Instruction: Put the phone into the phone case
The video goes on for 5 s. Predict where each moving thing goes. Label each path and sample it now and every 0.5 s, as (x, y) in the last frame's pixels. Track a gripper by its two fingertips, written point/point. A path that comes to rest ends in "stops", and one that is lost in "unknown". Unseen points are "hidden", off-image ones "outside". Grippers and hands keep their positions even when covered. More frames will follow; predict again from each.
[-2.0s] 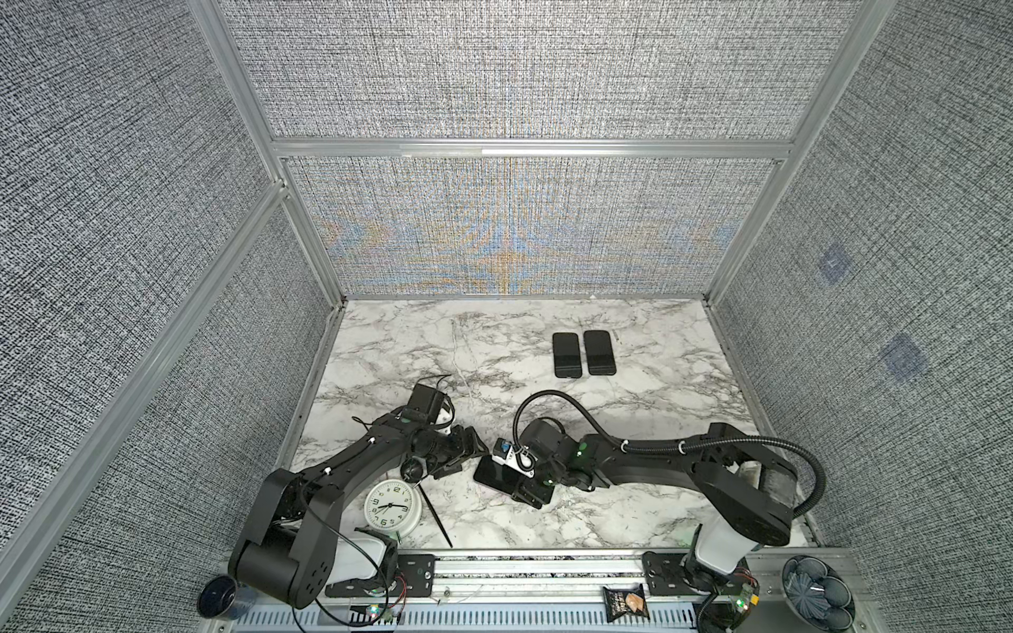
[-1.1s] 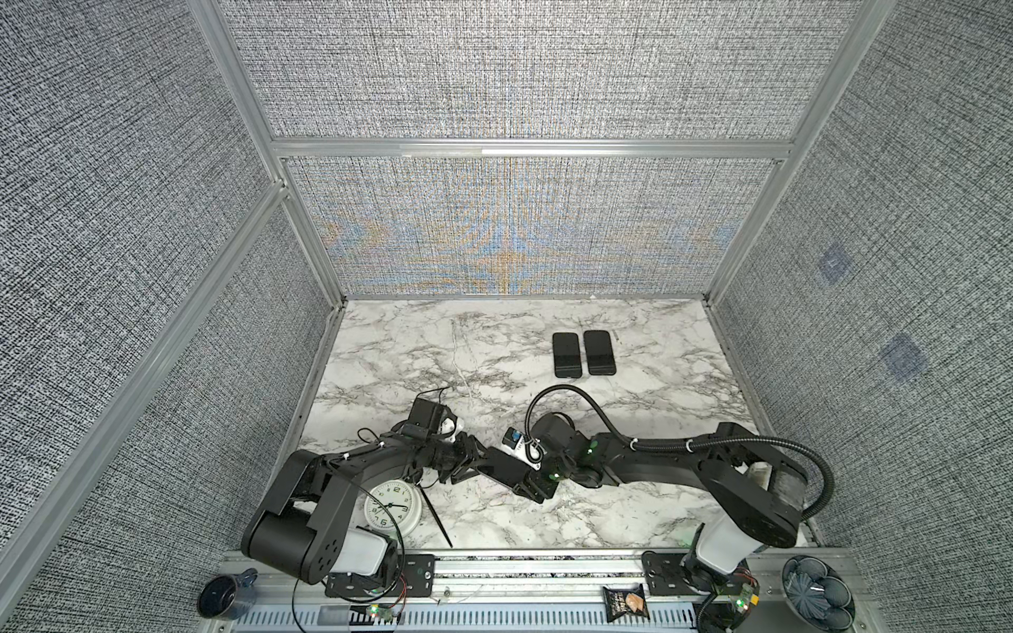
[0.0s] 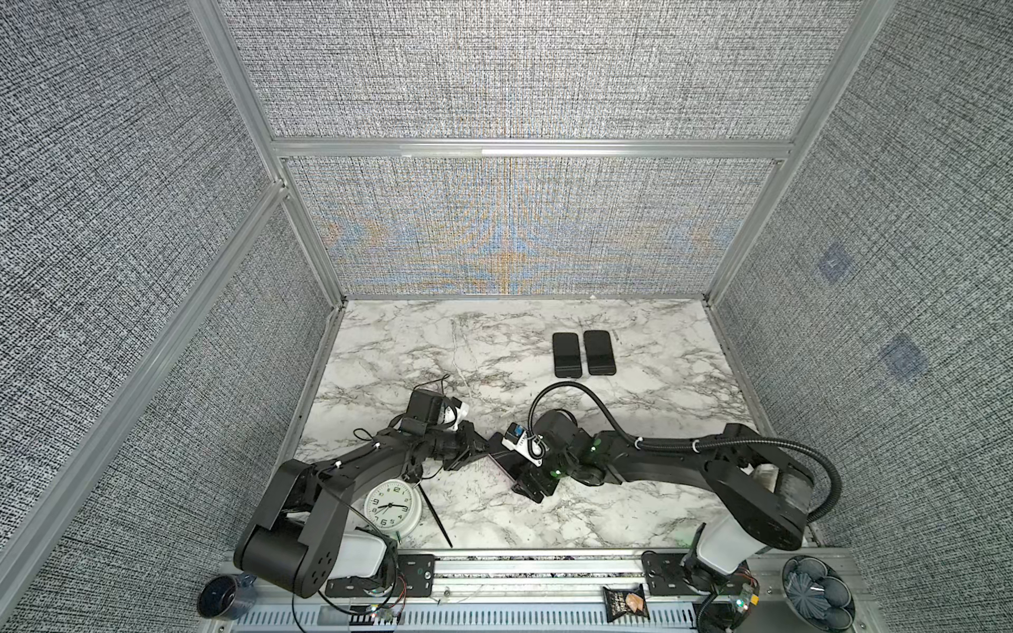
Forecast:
black phone: (514, 461) (513, 448) (516, 415) (522, 399) (526, 386) (528, 386) (530, 393) (527, 399) (523, 404) stops
robot's left gripper: (492, 451)/(494, 449) (493, 435)/(494, 434) (494, 407)/(495, 406) (498, 394)/(499, 392) (502, 382)/(502, 380) (501, 381)/(501, 379) (470, 384)/(484, 372) (404, 441)/(427, 423) (382, 450)/(402, 437) (392, 446)/(405, 437) (405, 441)/(411, 437)
robot's right gripper: (513, 489)/(529, 461) (519, 461)/(540, 434) (550, 410)/(575, 411) (545, 402)/(552, 418) (551, 392)/(552, 398) (551, 385)/(551, 387) (554, 390)/(555, 392) (552, 396)/(553, 398) (544, 399)/(545, 400) stops

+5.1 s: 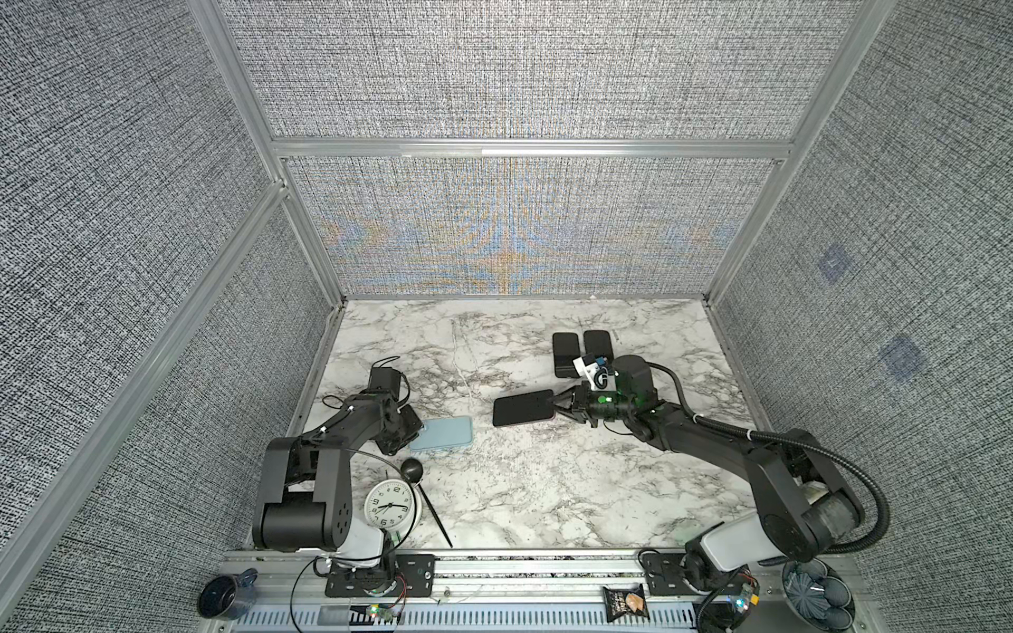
black phone: (524, 408) (524, 410) (534, 420) (542, 430) (543, 441) (535, 444) (525, 446) (518, 445) stops
light blue phone case: (440, 434) (449, 421) (472, 429) (493, 438) (504, 450) stops
robot's left gripper: (409, 440)/(413, 436) (421, 436)/(422, 435) (442, 431)/(443, 431) (464, 445)/(465, 445) (474, 455)/(475, 455) (468, 450)/(480, 447) (466, 452)/(482, 445) (471, 456)/(486, 449) stops
robot's right gripper: (546, 402)/(547, 404) (546, 404)/(547, 405) (558, 405)/(560, 406) (565, 423)/(566, 424) (565, 435)/(566, 436) (556, 436)/(557, 438) (544, 435)/(545, 437) (540, 436)/(541, 437) (537, 437)/(539, 439) stops

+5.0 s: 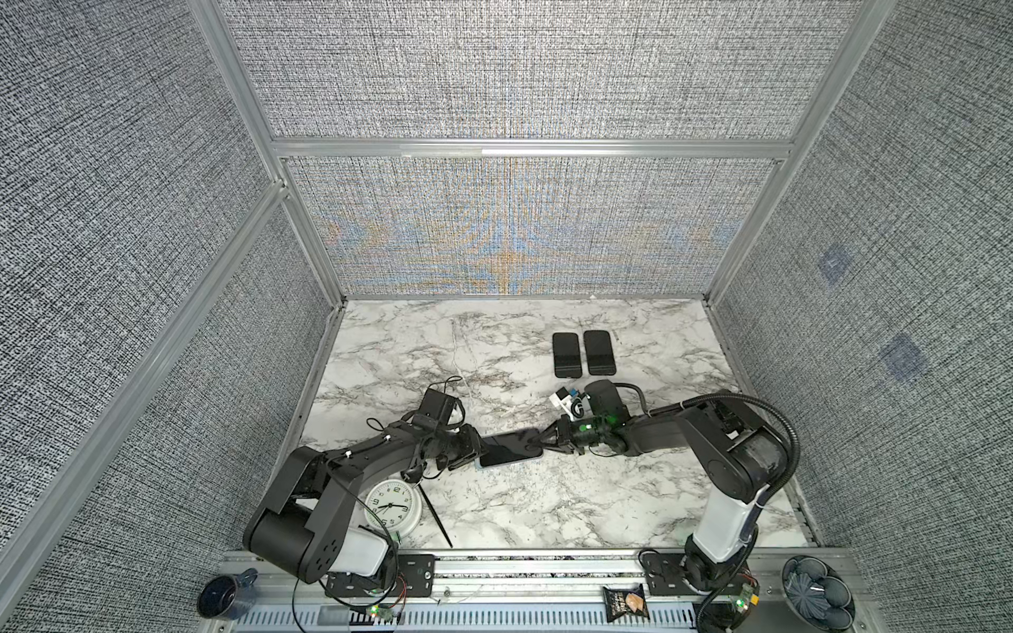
robot's left gripper: (475, 459)/(489, 451) (474, 457)/(488, 450) (474, 454)/(488, 446) (477, 456)/(489, 449) (476, 469)/(489, 461) (482, 469)/(495, 461) (485, 465)/(497, 457) (482, 464)/(495, 457) (481, 468)/(493, 460) (489, 474)/(503, 467) (494, 473)/(507, 466)
robot's right gripper: (534, 444)/(535, 445) (531, 443)/(532, 444) (534, 445)/(536, 445) (538, 450)/(540, 451) (537, 452)/(539, 453) (537, 452)/(539, 453) (537, 457)/(545, 459) (537, 453)/(553, 453) (542, 450)/(560, 447) (555, 463)/(568, 461) (554, 464)/(565, 462)

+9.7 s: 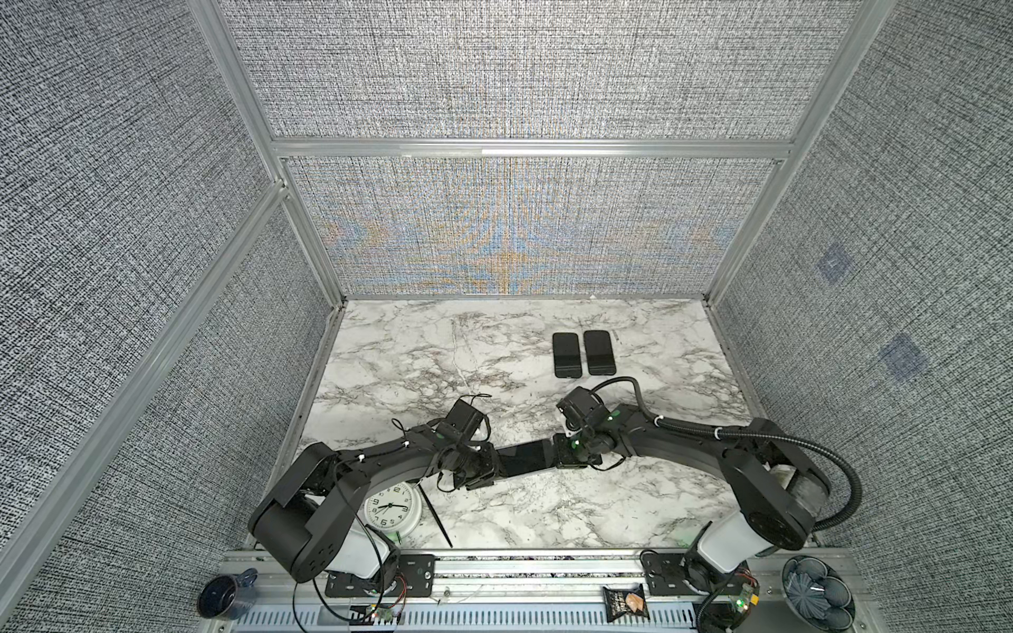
black phone: (522, 459) (517, 456) (513, 453) (515, 441) (519, 428) stops
light blue phone case: (522, 459) (517, 456) (513, 453) (515, 441) (519, 428) stops
robot's left gripper: (494, 482)/(506, 476) (495, 481)/(507, 476) (493, 479)/(506, 473) (496, 456)/(509, 450) (497, 435)/(513, 429) (501, 426)/(518, 419) (498, 441)/(516, 432) stops
robot's right gripper: (555, 464)/(557, 464) (548, 465)/(549, 465) (553, 451)/(557, 450) (546, 432)/(554, 430) (537, 432)/(550, 430) (534, 434)/(544, 432) (533, 445)/(541, 444) stops

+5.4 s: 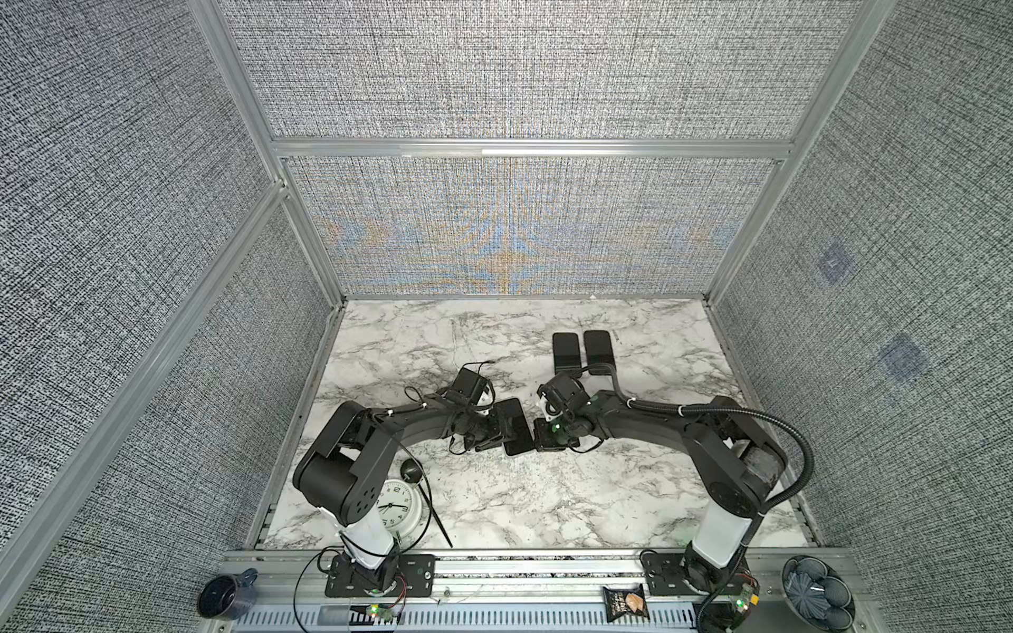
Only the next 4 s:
robot's left gripper: (501, 444)/(515, 438) (495, 446)/(510, 439) (490, 446)/(507, 439) (489, 448)/(506, 440) (489, 448)/(505, 440) (492, 431)/(508, 425) (496, 427)/(521, 421) (492, 425)/(529, 418) (492, 430)/(529, 424)
robot's right gripper: (534, 446)/(535, 446) (535, 436)/(538, 436) (530, 438)/(538, 437) (532, 446)/(536, 445) (532, 446)/(536, 446) (527, 437)/(533, 436) (546, 436)/(571, 432) (557, 440)/(587, 434) (555, 438)/(585, 431)

